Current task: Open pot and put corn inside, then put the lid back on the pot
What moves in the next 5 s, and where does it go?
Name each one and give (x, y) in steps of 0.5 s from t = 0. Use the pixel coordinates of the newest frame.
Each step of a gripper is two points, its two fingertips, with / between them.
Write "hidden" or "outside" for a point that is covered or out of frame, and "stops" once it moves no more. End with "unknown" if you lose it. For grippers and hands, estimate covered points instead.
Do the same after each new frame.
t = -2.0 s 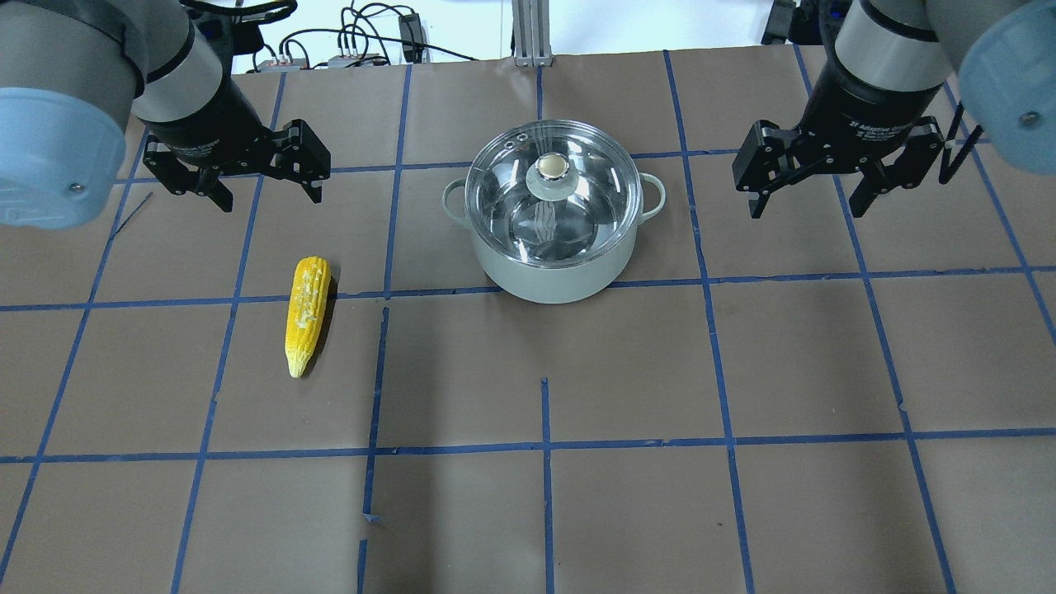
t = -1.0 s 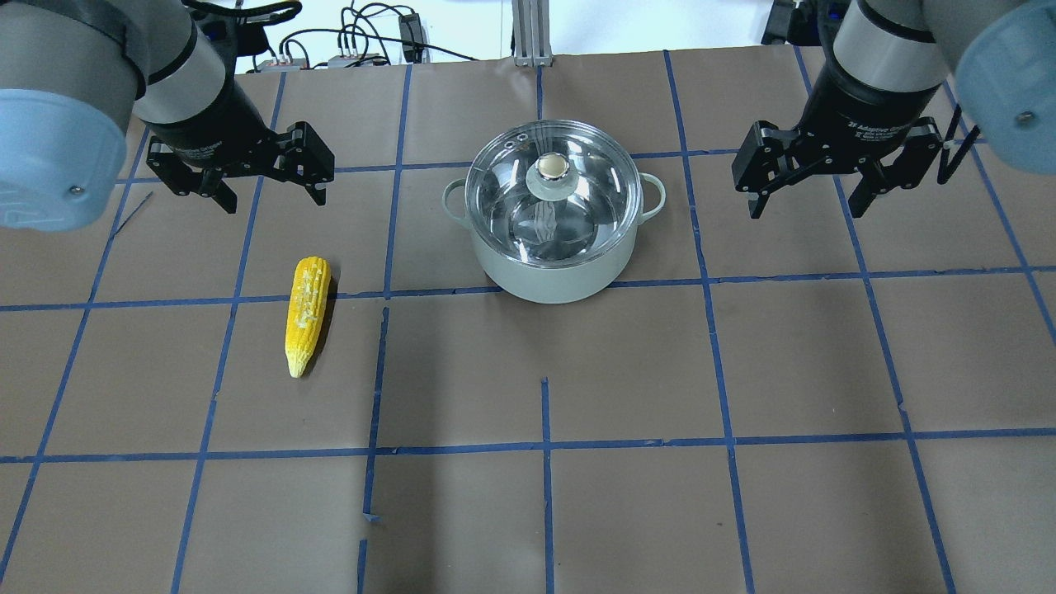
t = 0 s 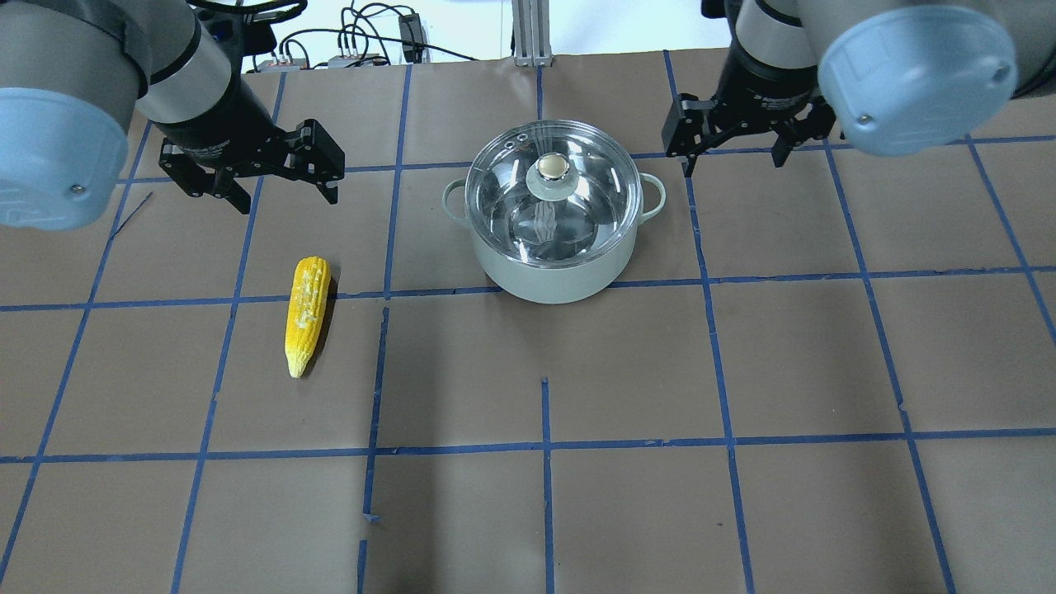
glass pot lid: (553, 193) (553, 193) (553, 193) (553, 193) (553, 193) (554, 193) (556, 193) (558, 191) (565, 178) (598, 146) (717, 94)
robot's left gripper: (251, 206)/(331, 196) (250, 206)/(330, 195) (252, 206)/(332, 194) (252, 207)/(332, 194) (261, 211)/(341, 195) (248, 217)/(323, 211) (280, 241)/(339, 241) (281, 255)/(337, 255) (278, 260)/(333, 259) (284, 276)/(339, 275) (288, 286)/(341, 284)
robot's right gripper: (689, 168)/(771, 159) (583, 141)/(657, 125) (535, 160)/(602, 144) (530, 163)/(594, 147) (529, 171)/(590, 155) (534, 174)/(586, 160) (540, 174)/(580, 164) (543, 174)/(577, 165) (542, 162)/(577, 153) (578, 123)/(615, 114) (700, 65)/(740, 59)

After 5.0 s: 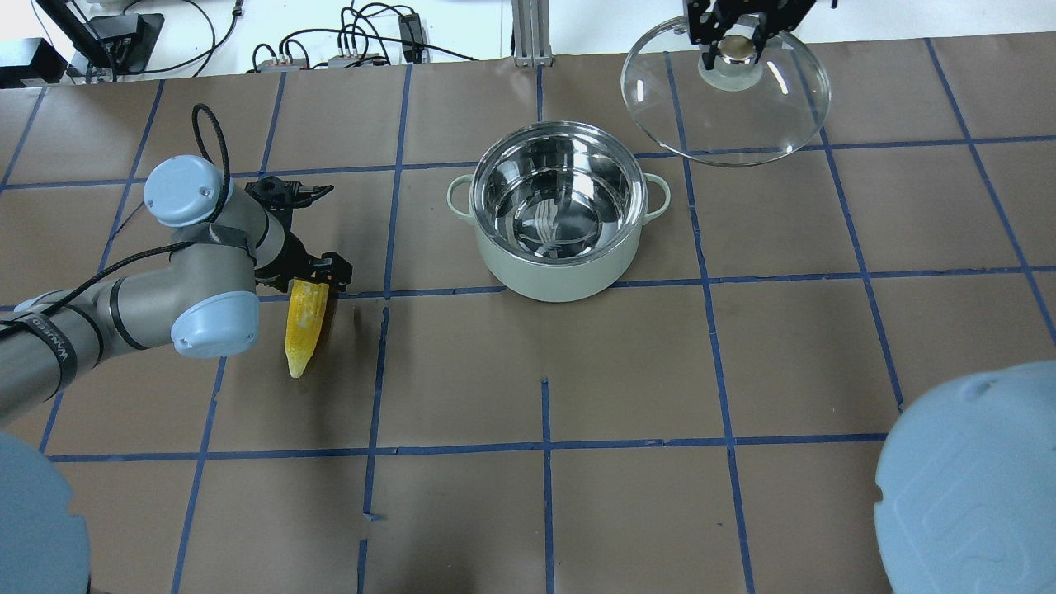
glass pot lid: (726, 91) (775, 96) (792, 117) (800, 156) (805, 177) (809, 199) (810, 203) (810, 201) (802, 198) (767, 191) (681, 195)
yellow corn cob: (307, 315) (311, 313) (296, 292) (326, 259) (405, 229) (484, 200) (522, 182) (537, 187) (545, 205) stops
robot's left gripper: (288, 286)/(341, 284) (305, 277)/(332, 276) (295, 253)/(307, 252) (311, 207)/(324, 204) (389, 183)/(402, 179) (475, 162)/(486, 157) (508, 146)/(519, 142) (520, 149)/(532, 145) (495, 147)/(551, 125) (429, 132)/(494, 120) (304, 186)/(373, 170)
robot's right gripper: (707, 64)/(747, 59) (759, 64)/(802, 59) (775, 79)/(821, 75) (781, 138)/(828, 134) (789, 170)/(837, 166) (790, 172)/(838, 166) (790, 170)/(837, 164) (789, 168)/(837, 163) (789, 167)/(837, 162) (759, 161)/(807, 157) (657, 175)/(699, 170)

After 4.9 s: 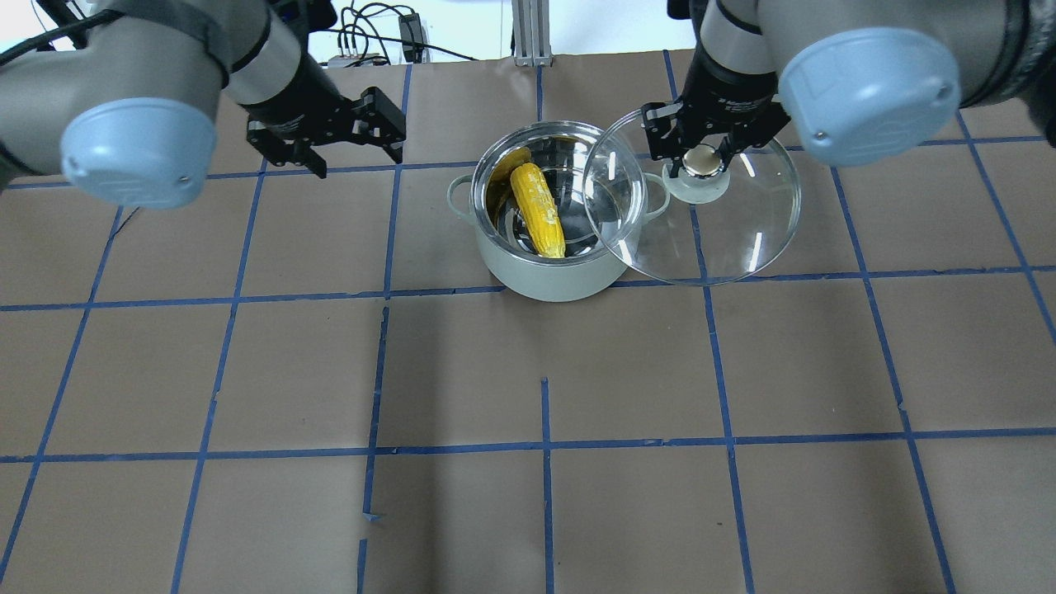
glass pot lid: (691, 195) (641, 198) (596, 183) (578, 187) (561, 191) (556, 198) (556, 199) (555, 195) stops
robot's left gripper: (330, 170)/(398, 156) (241, 217)/(318, 201) (219, 217)/(300, 201) (218, 217)/(299, 202) (222, 219)/(302, 205) (222, 218)/(302, 203) (221, 217)/(301, 203) (224, 224)/(304, 209) (228, 224)/(307, 209) (238, 222)/(316, 205) (238, 221)/(315, 203)
robot's right gripper: (677, 170)/(720, 165) (622, 177)/(660, 172) (581, 162)/(618, 155) (563, 173)/(599, 166) (546, 175)/(581, 168) (539, 181)/(574, 174) (540, 182)/(575, 175) (534, 168)/(568, 160) stops

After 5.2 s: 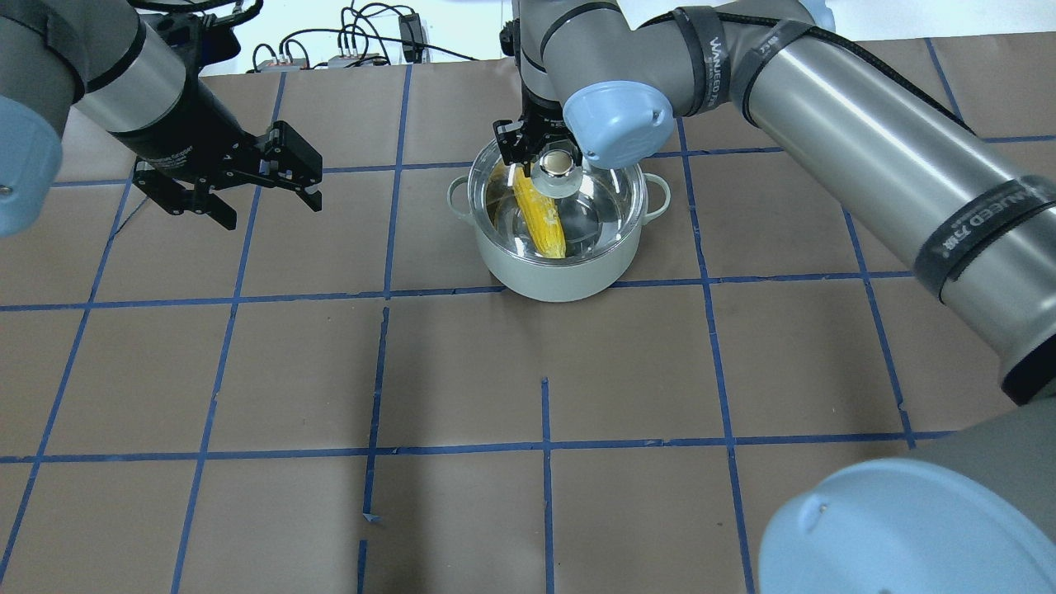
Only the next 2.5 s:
robot's left gripper: (238, 221)/(316, 204) (238, 220)/(316, 203) (237, 218)/(315, 201) (237, 220)/(316, 203) (224, 241)/(306, 223) (216, 250)/(301, 232)
robot's right gripper: (533, 170)/(573, 162) (521, 165)/(583, 153) (553, 135)/(618, 126) (638, 118)/(709, 110) (696, 146)/(776, 140) (737, 184)/(827, 179)

